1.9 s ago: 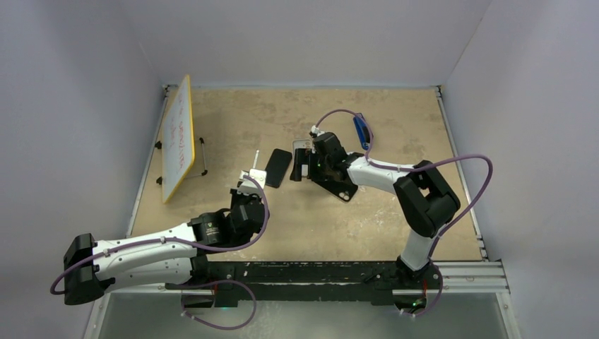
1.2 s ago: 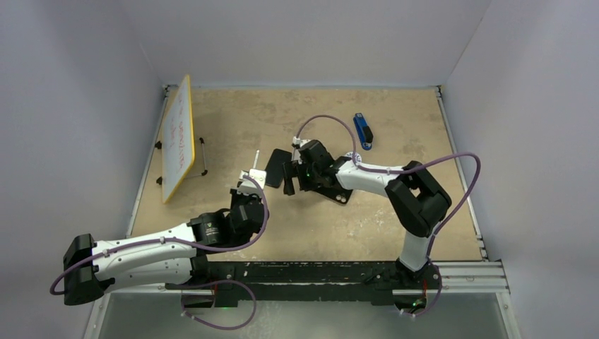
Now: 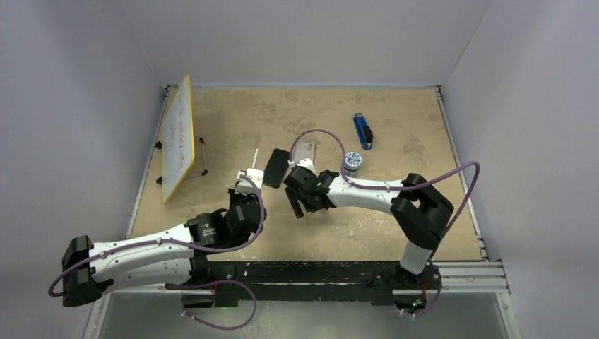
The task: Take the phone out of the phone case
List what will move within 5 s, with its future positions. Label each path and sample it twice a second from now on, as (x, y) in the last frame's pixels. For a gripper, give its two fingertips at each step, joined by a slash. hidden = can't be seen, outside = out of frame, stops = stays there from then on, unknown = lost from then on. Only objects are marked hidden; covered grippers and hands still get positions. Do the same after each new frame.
black phone case: (328, 186) (326, 184) (325, 176) (319, 169) (318, 164) stops
silver-backed phone with dark screen: (253, 168) (253, 168) (253, 168) (253, 168) (255, 169) (264, 166) (270, 158) (284, 166) (289, 167) (292, 171) (291, 174)
robot's left gripper: (248, 186)/(250, 186) (248, 186)/(250, 186) (248, 186)/(250, 186) (248, 186)/(250, 186) (250, 186)/(252, 187) (259, 183)/(261, 184) (267, 172)/(269, 172) (281, 175)/(283, 174) stops
robot's right gripper: (304, 209)/(328, 199) (327, 202)/(352, 195) (321, 198)/(346, 197) (308, 172)/(330, 176) (309, 172)/(331, 171) (300, 186)/(319, 178) (290, 196)/(308, 177) (288, 201)/(303, 181) (284, 197)/(296, 177) (285, 191)/(293, 176) (289, 180)/(290, 178)

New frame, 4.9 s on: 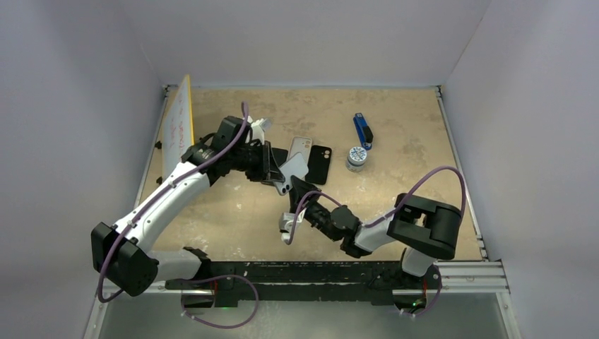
silver-backed phone with dark screen: (291, 173) (289, 175) (299, 169) (306, 164) (310, 166) (312, 168) (313, 169) (311, 169) (285, 166) (263, 159) (252, 158)
robot's left gripper: (283, 180)/(284, 180) (274, 178)/(286, 175) (252, 161)/(273, 162) (267, 167)/(290, 178) (284, 167)/(305, 183) (297, 164)/(317, 180) (298, 170)/(318, 185) (299, 171)/(316, 183) (278, 165)/(297, 174) (254, 158)/(273, 164) (240, 159)/(259, 166)
robot's right gripper: (287, 182)/(289, 177) (291, 180)/(292, 179) (298, 181)/(299, 180) (311, 167)/(312, 167) (317, 169)/(318, 169) (313, 173)/(314, 173) (313, 173)/(313, 173) (311, 173)/(312, 173) (316, 171)/(325, 171) (336, 172)/(352, 172) (346, 170)/(364, 173)

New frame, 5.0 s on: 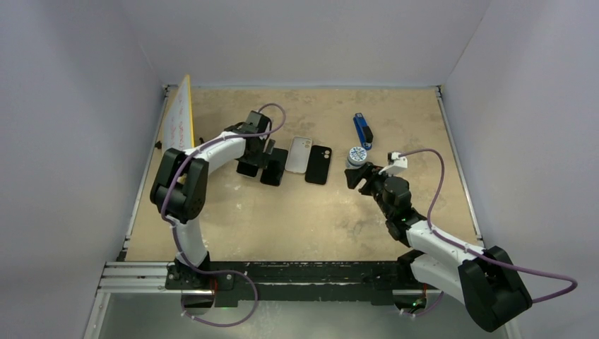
robot's left gripper: (240, 159)/(259, 166) (239, 163)/(258, 167) (241, 162)/(260, 167) (241, 163)/(259, 167) (241, 163)/(260, 166) (241, 163)/(261, 166) (244, 163)/(265, 167) (250, 164)/(269, 167) (272, 156)/(292, 161) (300, 160)/(315, 165) (304, 168)/(319, 172)

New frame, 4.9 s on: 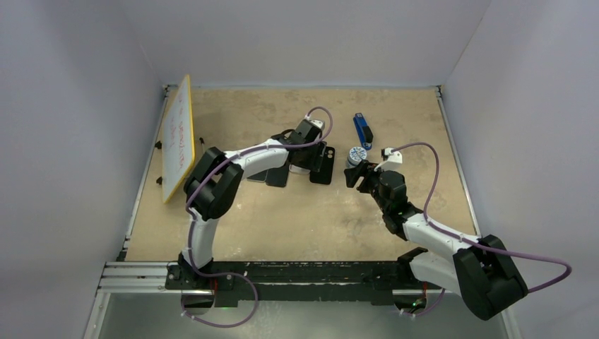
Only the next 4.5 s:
pale translucent phone case: (302, 155) hidden hidden hidden hidden (300, 170) stops
robot's left gripper: (303, 164)/(317, 168) (305, 171)/(319, 175) (304, 178)/(317, 181) (302, 187)/(316, 190) (298, 184)/(316, 189) (292, 168)/(313, 172) (231, 147)/(261, 150) (157, 164)/(191, 158) (147, 173)/(180, 165) (139, 176)/(172, 166)
robot's right gripper: (346, 170)/(363, 172) (346, 170)/(363, 172) (345, 171)/(362, 173) (345, 171)/(362, 173) (346, 170)/(362, 172) (350, 168)/(368, 170) (389, 155)/(411, 159) (425, 162)/(458, 170) (420, 170)/(453, 175) (419, 170)/(453, 175)

